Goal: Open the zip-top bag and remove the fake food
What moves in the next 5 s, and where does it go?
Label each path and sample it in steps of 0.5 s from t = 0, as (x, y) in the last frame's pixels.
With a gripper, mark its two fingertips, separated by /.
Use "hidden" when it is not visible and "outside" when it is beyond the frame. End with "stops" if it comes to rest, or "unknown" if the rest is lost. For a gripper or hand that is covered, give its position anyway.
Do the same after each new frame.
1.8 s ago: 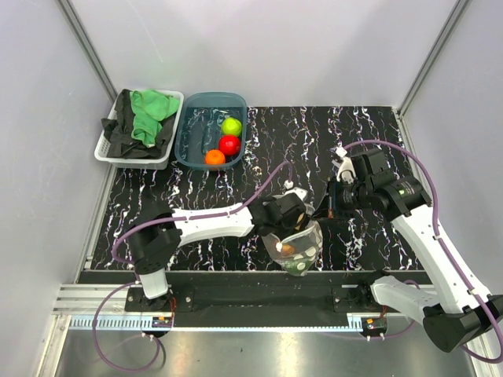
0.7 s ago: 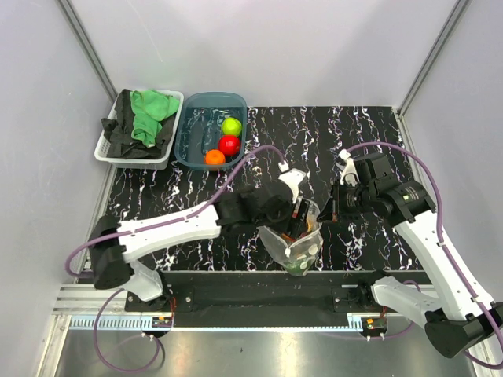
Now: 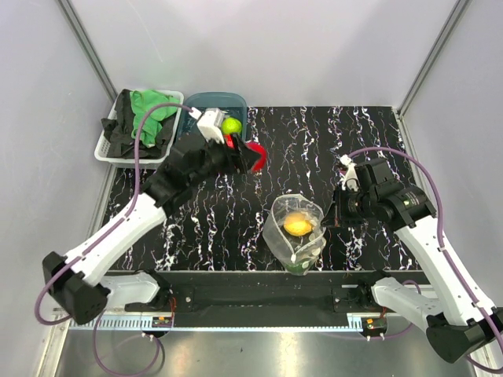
clear polka-dot zip-top bag: (294, 233) (294, 232) (294, 230) (294, 230) (294, 231) (294, 232) (294, 233) (294, 235) (280, 227) (274, 225) (276, 224)
red-yellow apple: (252, 156) (214, 143) (196, 149) (195, 155) hidden (195, 156) stops
dark green avocado: (297, 264) (297, 264) (297, 264) (297, 264) (297, 264) (297, 264) (297, 264) (296, 264) (281, 253) (274, 247) (273, 237)
yellow lemon: (298, 225) (298, 225) (298, 225) (298, 225) (298, 225) (298, 225) (299, 225) (297, 224) (286, 220) stops
robot's left gripper: (242, 152)/(260, 153) (196, 128)/(214, 119) (187, 149)/(204, 143) (184, 154)/(206, 148) (197, 140)/(220, 134) (274, 202)/(288, 205) (300, 223)/(308, 224) (296, 220)/(301, 220) (274, 212)/(282, 213) (271, 214)/(284, 219) (273, 213)/(293, 222)
robot's right gripper: (323, 224)/(323, 224) (321, 220)/(321, 220) (320, 216)/(320, 216) (320, 214)/(320, 214) (318, 215)/(318, 215) (316, 216)/(316, 216) (316, 215)/(316, 215) (311, 214)/(311, 214) (290, 203)/(290, 203) (294, 206)/(294, 206) (297, 211)/(297, 211)

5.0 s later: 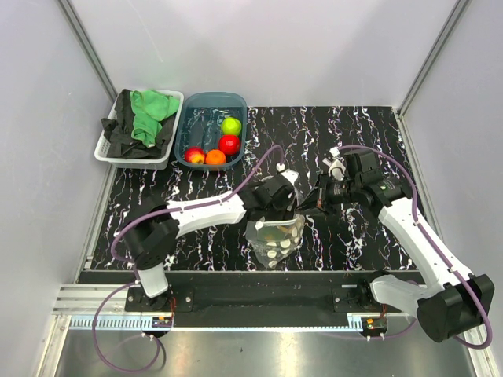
clear polka-dot zip-top bag: (275, 225) (284, 221) (287, 222) (285, 224) (284, 229) (283, 231) (283, 229) (281, 231) (283, 235) (288, 229) (291, 225)
dark green avocado: (273, 237) (280, 235) (284, 235) (283, 237) (282, 239) (282, 240) (285, 230) (280, 211) (266, 166) (231, 133) (207, 132)
yellow lemon: (284, 222) (292, 214) (294, 211) (293, 214) (292, 220) (292, 227) (288, 230) (274, 230) (266, 233) (272, 229) (282, 226)
robot's left gripper: (272, 212)/(293, 221) (280, 215)/(293, 221) (287, 216)/(287, 216) (283, 222)/(298, 229) (276, 231)/(295, 242) (273, 235)/(287, 246) (290, 216)/(306, 225) (283, 204)/(300, 211) (256, 155)/(269, 153) (232, 128)/(245, 121) (200, 130)/(214, 122)
robot's right gripper: (297, 211)/(297, 211) (301, 217)/(301, 217) (305, 218)/(305, 218) (307, 219)/(307, 219) (308, 219)/(308, 219) (309, 223)/(309, 223) (310, 218)/(310, 218) (319, 218)/(319, 218) (319, 221)/(319, 221) (318, 205)/(318, 205) (322, 207)/(322, 207)

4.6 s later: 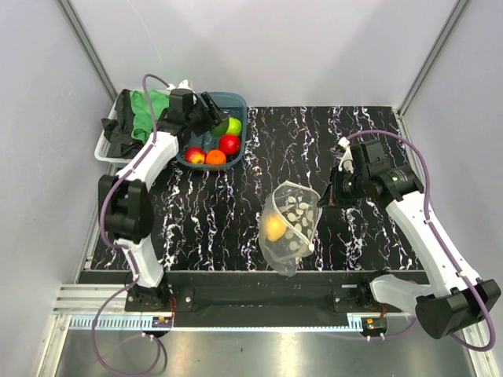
clear polka-dot zip-top bag: (289, 226) (292, 225) (300, 226) (305, 228) (302, 230) (293, 240) (282, 234) (286, 240) (288, 237) (290, 234) (292, 230)
dark green avocado: (219, 126) (201, 134) (198, 136) stops
yellow lemon: (274, 227) (285, 225) (299, 224) (307, 225) (305, 226) (299, 234) (283, 228) (290, 235) (292, 235) stops
robot's left gripper: (213, 125)/(227, 116) (195, 133)/(208, 126) (189, 133)/(208, 124) (198, 133)/(217, 127) (286, 202)/(298, 206) (292, 214)/(299, 216) (278, 219)/(284, 220) (280, 225)/(287, 226) (286, 235)/(296, 239) (285, 229)/(306, 235) (290, 221)/(309, 227)
robot's right gripper: (320, 205)/(320, 205) (323, 208)/(323, 208) (324, 207)/(324, 207) (324, 210)/(324, 210) (316, 213)/(316, 213) (305, 211)/(305, 211) (297, 205)/(297, 205) (302, 217)/(302, 217) (304, 214)/(304, 214) (305, 218)/(305, 218) (308, 225)/(308, 225)

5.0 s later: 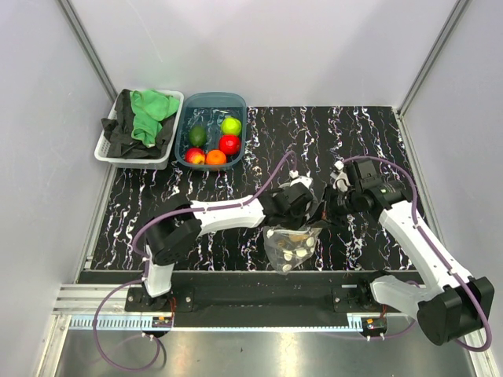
clear polka-dot zip-top bag: (292, 230) (290, 228) (293, 228) (295, 224) (297, 220) (296, 221) (282, 230) (283, 243) (286, 248) stops
yellow lemon: (296, 235) (292, 228) (295, 227) (299, 224) (303, 221) (305, 218) (292, 227) (290, 243) (294, 249) stops
robot's left gripper: (290, 222)/(310, 228) (288, 220)/(302, 227) (295, 222)/(309, 228) (293, 216)/(311, 223) (304, 211)/(314, 215) (298, 215)/(299, 216) (281, 206)/(283, 207) (280, 227)/(286, 229) (292, 238)/(295, 240) (288, 236)/(302, 242) (286, 236)/(305, 244)
robot's right gripper: (308, 225)/(308, 225) (309, 224)/(309, 224) (309, 225)/(309, 225) (309, 226)/(309, 226) (309, 226)/(309, 226) (310, 223)/(310, 223) (290, 210)/(290, 210) (293, 223)/(293, 223) (297, 225)/(297, 225) (300, 228)/(300, 228) (302, 230)/(302, 230)

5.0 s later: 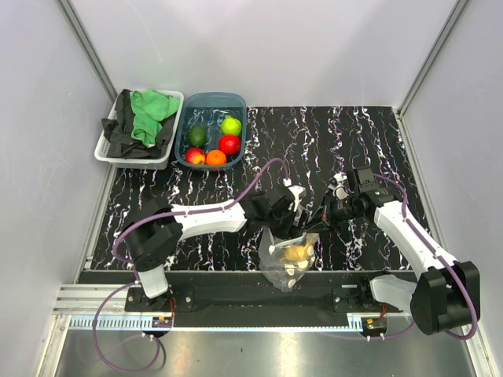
clear polka-dot zip-top bag: (288, 251) (286, 252) (288, 254) (288, 254) (280, 234) (280, 227) (284, 228) (287, 226) (288, 227) (291, 219) (292, 219)
yellow lemon: (296, 251) (295, 251) (297, 253) (299, 254) (287, 232) (290, 228) (294, 232) (296, 231) (298, 229) (300, 217) (299, 217)
robot's left gripper: (286, 236)/(305, 244) (290, 238)/(296, 242) (285, 243)/(300, 251) (287, 243)/(303, 251) (274, 212)/(287, 218) (281, 223)/(290, 227) (279, 225)/(296, 231) (286, 225)/(302, 231) (290, 222)/(303, 228) (286, 218)/(299, 226) (286, 221)/(298, 230)
robot's right gripper: (302, 230)/(302, 230) (300, 230)/(300, 230) (302, 234)/(302, 234) (303, 236)/(303, 236) (293, 204)/(293, 204) (294, 210)/(294, 210) (298, 213)/(298, 213) (302, 216)/(302, 216) (303, 219)/(303, 219) (313, 212)/(313, 212) (325, 217)/(325, 217)

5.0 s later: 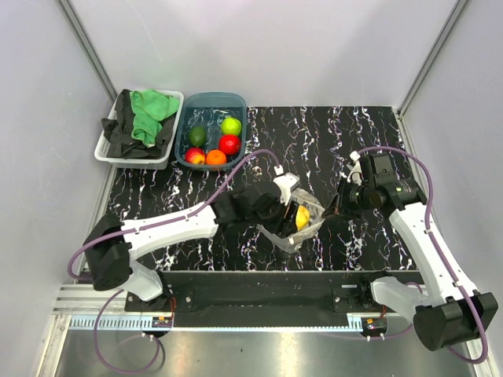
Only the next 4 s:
clear polka-dot zip-top bag: (292, 220) (292, 214) (310, 216) (310, 211) (311, 210) (313, 211) (320, 206) (339, 196) (309, 190)
yellow lemon: (298, 217) (311, 215) (315, 184) (274, 124) (227, 102) hidden (215, 111) (222, 113) (222, 114)
robot's left gripper: (283, 221)/(296, 229) (300, 220)/(309, 228) (311, 195)/(316, 192) (283, 138)/(289, 134) (216, 117)/(229, 113) (207, 117)/(219, 111) (196, 121)/(216, 110) (214, 124)/(238, 117) (237, 221)/(253, 221)
robot's right gripper: (324, 216)/(324, 216) (328, 217)/(328, 217) (333, 216)/(333, 216) (332, 214)/(332, 214) (332, 211)/(332, 211) (333, 213)/(333, 213) (338, 209)/(338, 209) (339, 189)/(340, 189) (313, 186)/(338, 194)

